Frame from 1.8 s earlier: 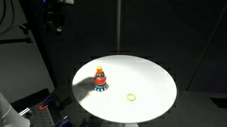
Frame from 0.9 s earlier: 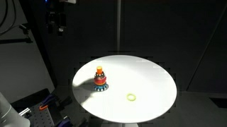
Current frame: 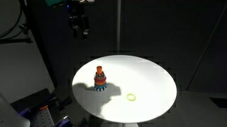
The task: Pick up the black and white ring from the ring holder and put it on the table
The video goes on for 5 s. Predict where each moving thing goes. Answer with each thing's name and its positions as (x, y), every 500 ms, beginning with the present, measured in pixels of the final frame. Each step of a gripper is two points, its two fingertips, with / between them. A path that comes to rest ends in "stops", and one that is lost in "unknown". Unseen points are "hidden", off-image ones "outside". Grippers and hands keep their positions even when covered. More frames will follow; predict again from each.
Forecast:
gripper: (84, 40)/(76, 38) (91, 44)/(82, 42) (93, 45)/(85, 43) (99, 52)/(91, 49) (101, 60)/(93, 56) (102, 64)/(94, 60) (102, 65)/(94, 61) (102, 69)/(94, 65) (102, 74)/(95, 69) (102, 76)/(95, 72) (102, 76)/(95, 71)

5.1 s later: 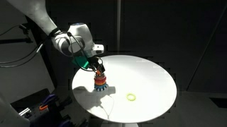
black and white ring: (100, 74) (100, 74) (101, 74) (100, 71) (102, 68) (104, 67) (105, 70) (101, 81) (100, 90) (102, 97) (105, 101)
gripper: (102, 76)/(95, 71) (103, 76)/(96, 72) (103, 76)/(98, 73) (103, 74)/(98, 71) (104, 68)/(98, 65) (107, 65)/(101, 63) (109, 73)/(103, 69) (102, 84)/(97, 80) (101, 93)/(96, 87) (106, 100)/(101, 94) (107, 104)/(102, 98)

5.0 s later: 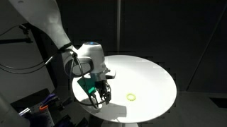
black and white ring: (105, 101) (107, 105) stops
gripper: (107, 104)/(102, 98) (111, 108)/(105, 102) (110, 109)/(103, 101) (107, 99)/(100, 92) (107, 87)/(101, 80) (107, 82)/(100, 76) (105, 81)/(97, 74) stops

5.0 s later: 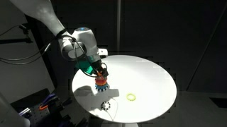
gripper: (105, 79)/(97, 75) (105, 79)/(97, 75) (105, 79)/(98, 75) (104, 79)/(101, 77) (103, 78)/(103, 78) (104, 78)/(103, 78) (105, 77)/(102, 75) (107, 77)/(99, 72) (107, 77)/(98, 73) stops

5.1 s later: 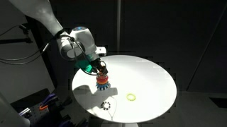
ring holder with orange peg: (103, 80) (103, 80) (103, 80) (103, 80) (103, 80) (103, 80) (104, 80) (105, 81) (105, 81) (106, 81) (107, 82)
dark green ring: (102, 74) (102, 74) (102, 74) (102, 74) (102, 74) (102, 74) (104, 75) (104, 75) (105, 73) (108, 69) (111, 72)
gripper: (105, 77)/(97, 73) (106, 76)/(98, 72) (106, 75)/(98, 71) (105, 73)/(97, 69) (106, 74)/(98, 70) (106, 76)/(99, 71) (107, 76)/(102, 73) (108, 76)/(102, 73) (109, 75)/(103, 72) (111, 71)/(105, 68) (113, 66)/(107, 63)

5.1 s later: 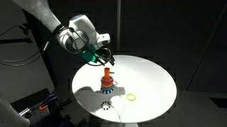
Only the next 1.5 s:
dark green ring: (111, 73) (126, 71) (129, 71) (128, 71)
gripper: (113, 65)/(107, 63) (114, 64)/(108, 62) (108, 66)/(101, 62) (102, 67)/(95, 62)

